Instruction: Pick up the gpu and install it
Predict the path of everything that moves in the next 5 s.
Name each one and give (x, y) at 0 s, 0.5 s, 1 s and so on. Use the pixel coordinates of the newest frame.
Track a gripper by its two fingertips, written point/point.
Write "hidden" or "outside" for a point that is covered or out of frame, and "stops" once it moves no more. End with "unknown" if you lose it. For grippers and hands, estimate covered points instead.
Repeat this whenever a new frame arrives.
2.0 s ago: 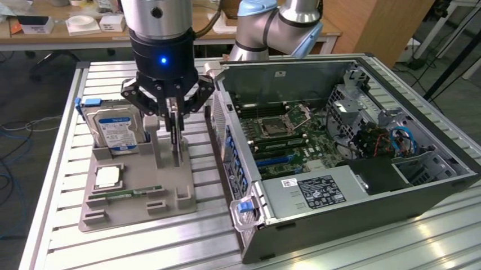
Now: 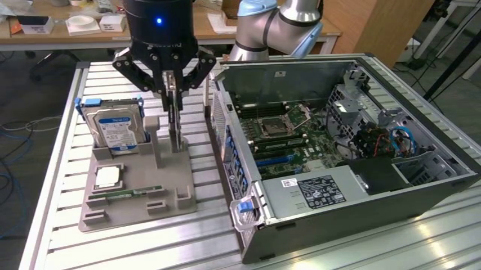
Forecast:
graphics card: (173, 113) (172, 106) (172, 99) (171, 91) (171, 90) (173, 89) (178, 89) (185, 88) (191, 87) (197, 87) (204, 86)
gripper: (178, 110)/(168, 111) (178, 104)/(167, 105) (177, 98)/(166, 99) (177, 91)/(165, 91) (176, 89)/(165, 90) (177, 89)/(166, 89) (183, 88)/(172, 89) (189, 88)/(178, 88) (194, 88)/(184, 88) (200, 87)/(189, 88) (206, 87)/(195, 87)

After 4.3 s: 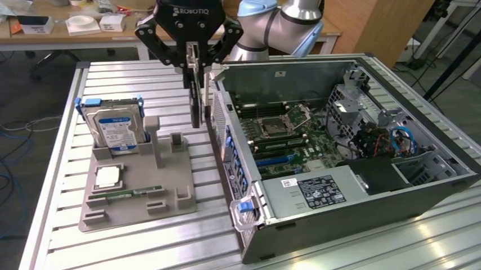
graphics card: (195, 87) (201, 86) (208, 86) (214, 85) (219, 85) (224, 84) (229, 84) (234, 83) (239, 83) (243, 83) (249, 83)
gripper: (198, 87)/(187, 88) (204, 87)/(193, 87) (209, 86)/(199, 87) (215, 86)/(204, 86) (220, 85)/(209, 86) (225, 85)/(214, 85) (229, 85)/(219, 85) (234, 84)/(224, 85) (238, 84)/(228, 84) (243, 84)/(233, 84) (248, 83)/(238, 84)

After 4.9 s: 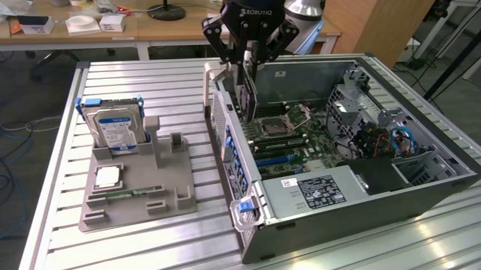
graphics card: (247, 83) (253, 82) (258, 82) (263, 81) (269, 81) (275, 80) (281, 80) (287, 80) (293, 79) (299, 79) (303, 78)
gripper: (247, 83)/(237, 84) (252, 83)/(243, 83) (257, 82)/(247, 83) (262, 82)/(252, 82) (268, 81)/(259, 82) (275, 81)/(266, 81) (282, 80)/(272, 81) (288, 80)/(279, 80) (294, 79)/(285, 80) (299, 79)/(291, 79) (308, 78)/(299, 79)

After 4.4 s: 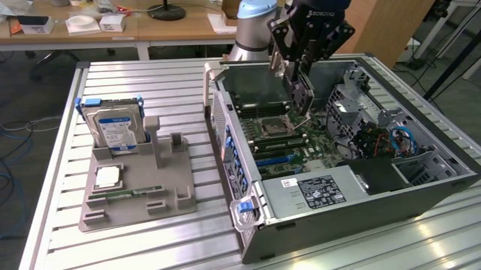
graphics card: (298, 79) (302, 78) (307, 78) (312, 78) stops
gripper: (298, 79)/(290, 79) (306, 78)/(298, 79) (312, 78)/(304, 78) (320, 77)/(312, 78) stops

